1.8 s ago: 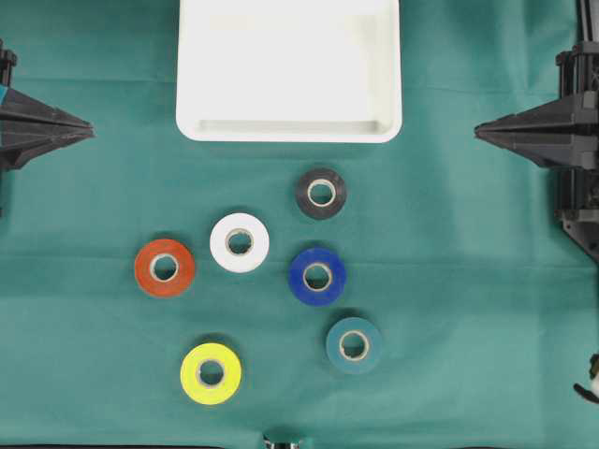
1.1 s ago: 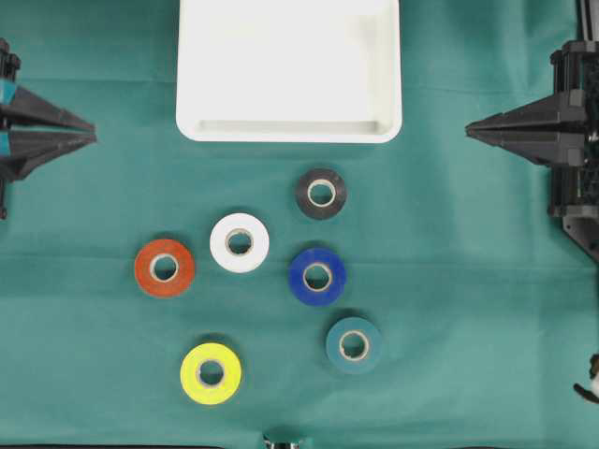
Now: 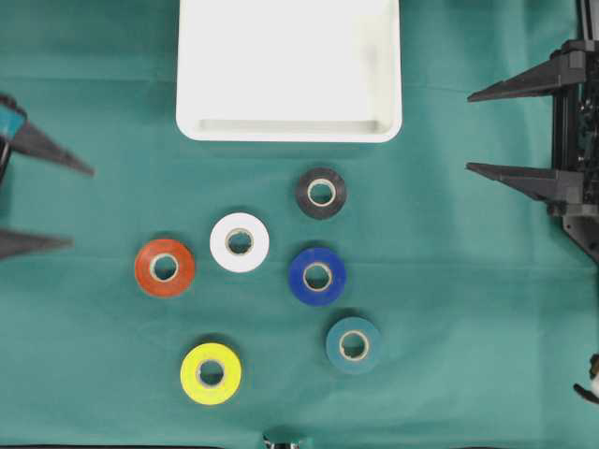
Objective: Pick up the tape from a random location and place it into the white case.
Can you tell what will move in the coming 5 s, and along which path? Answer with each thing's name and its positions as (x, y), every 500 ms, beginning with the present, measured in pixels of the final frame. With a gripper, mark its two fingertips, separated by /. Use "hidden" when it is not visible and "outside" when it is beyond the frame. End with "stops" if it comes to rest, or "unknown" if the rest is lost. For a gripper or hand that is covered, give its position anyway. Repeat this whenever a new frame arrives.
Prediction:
robot's left gripper: (99, 165)/(72, 249) (87, 227)/(43, 308) (140, 240)/(101, 321) (218, 293)/(177, 377) (232, 301)/(191, 385) (251, 316)/(213, 396) (232, 312)/(200, 390) (224, 315)/(192, 394) (230, 316)/(199, 392) (234, 319)/(206, 386) (230, 317)/(204, 380)
robot's right gripper: (475, 176)/(473, 91) (472, 177)/(470, 92) (472, 177)/(470, 93) (472, 177)/(470, 93) (471, 177)/(469, 93) (470, 178)/(468, 95) (466, 180)/(464, 98) (464, 181)/(462, 99) (464, 181)/(462, 99) (460, 182)/(458, 101) (454, 184)/(452, 104)

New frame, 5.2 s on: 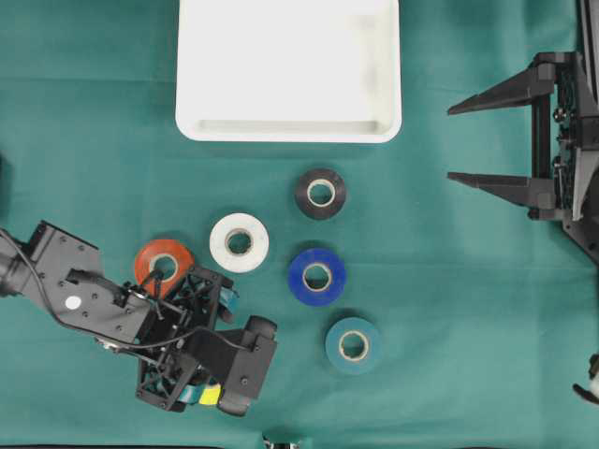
yellow tape roll: (211, 373) (211, 373) (211, 369) (210, 370) (202, 385) (185, 397) (169, 405) (165, 405) (166, 402) (191, 299) (186, 189)
robot's left gripper: (230, 316)/(204, 378) (235, 318)/(211, 377) (227, 335)/(216, 360) (225, 344)/(219, 358) (224, 355)/(218, 371) (217, 363)/(209, 381) (207, 366)/(197, 387) (202, 366)/(192, 387) (203, 365)/(193, 386) (213, 251)/(209, 270) (194, 123)/(195, 141)

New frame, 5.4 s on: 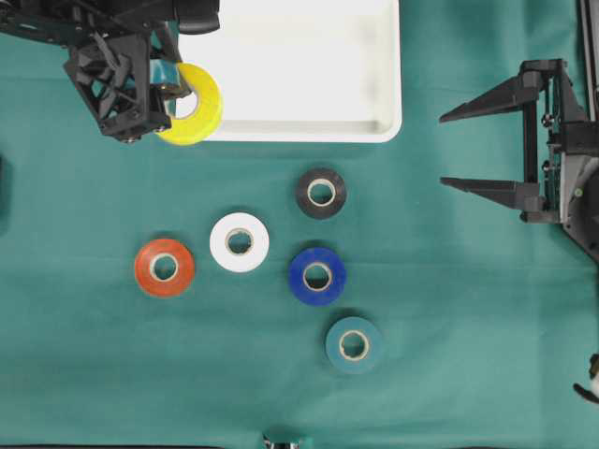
yellow tape roll: (183, 104) (235, 97) (292, 77) (293, 64) (288, 58) (286, 70) (284, 74) stops
robot's left gripper: (182, 71)/(185, 89) (232, 68)/(235, 86) (304, 39)/(306, 58) (299, 32)/(302, 49) (289, 29)/(293, 44) (290, 45)/(293, 58) (284, 45)/(289, 60) (280, 22)/(296, 78) (276, 20)/(292, 77) outside/(284, 62) outside/(282, 54)

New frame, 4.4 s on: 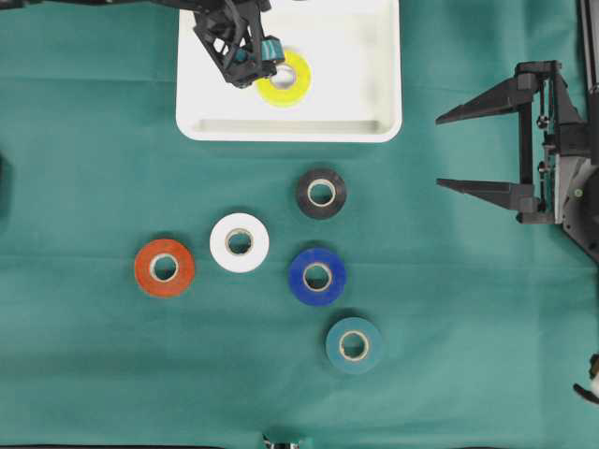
robot's left gripper: (269, 3)/(285, 67) outside/(283, 53) (277, 15)/(288, 87) (284, 125)/(278, 199) (215, 93)/(214, 168) (127, 81)/(126, 161) (111, 95)/(111, 172) stops
robot's right gripper: (442, 190)/(440, 114) (442, 190)/(440, 113) (442, 190)/(440, 114) (442, 190)/(440, 113) (447, 190)/(445, 114) (450, 191)/(448, 116) (460, 192)/(457, 118) (461, 197)/(457, 123) (479, 283)/(454, 211) (483, 296)/(455, 225) (491, 310)/(459, 240)

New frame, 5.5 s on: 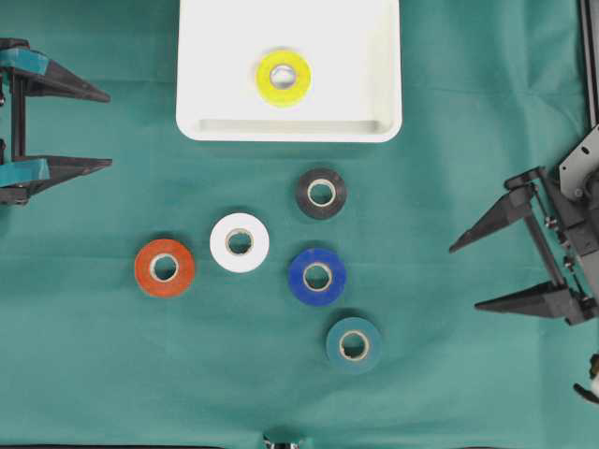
robot's right gripper: (487, 315)/(455, 245) (449, 368)/(412, 299) (408, 404)/(369, 334) (408, 407)/(369, 337) (405, 401)/(371, 332) (401, 399)/(369, 331) (400, 402)/(369, 333) (400, 402)/(369, 333) (387, 403)/(358, 339) (376, 401)/(353, 341) (376, 399)/(353, 341)

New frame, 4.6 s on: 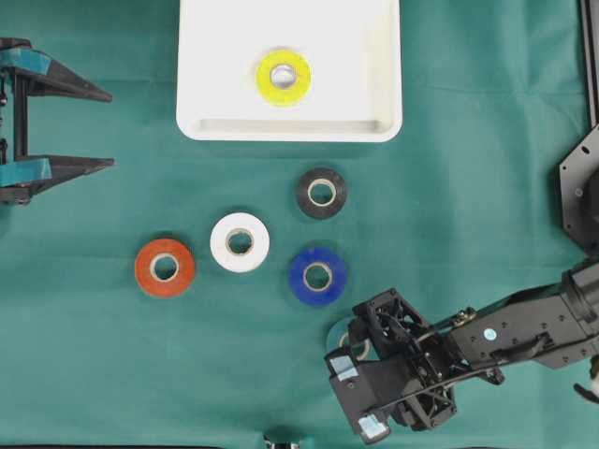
teal tape roll: (354, 345) (354, 345) (354, 345) (352, 347) (352, 347) (356, 345) (367, 341) (378, 336) (389, 326) (394, 323) (394, 323)
robot's right gripper: (377, 402)/(353, 342) (375, 400)/(352, 342) (374, 400)/(351, 342) (364, 383)/(357, 363) (365, 383)/(357, 362) (368, 381)/(359, 361) (378, 380)/(369, 358) (393, 372)/(383, 348) (408, 362)/(400, 336) stops

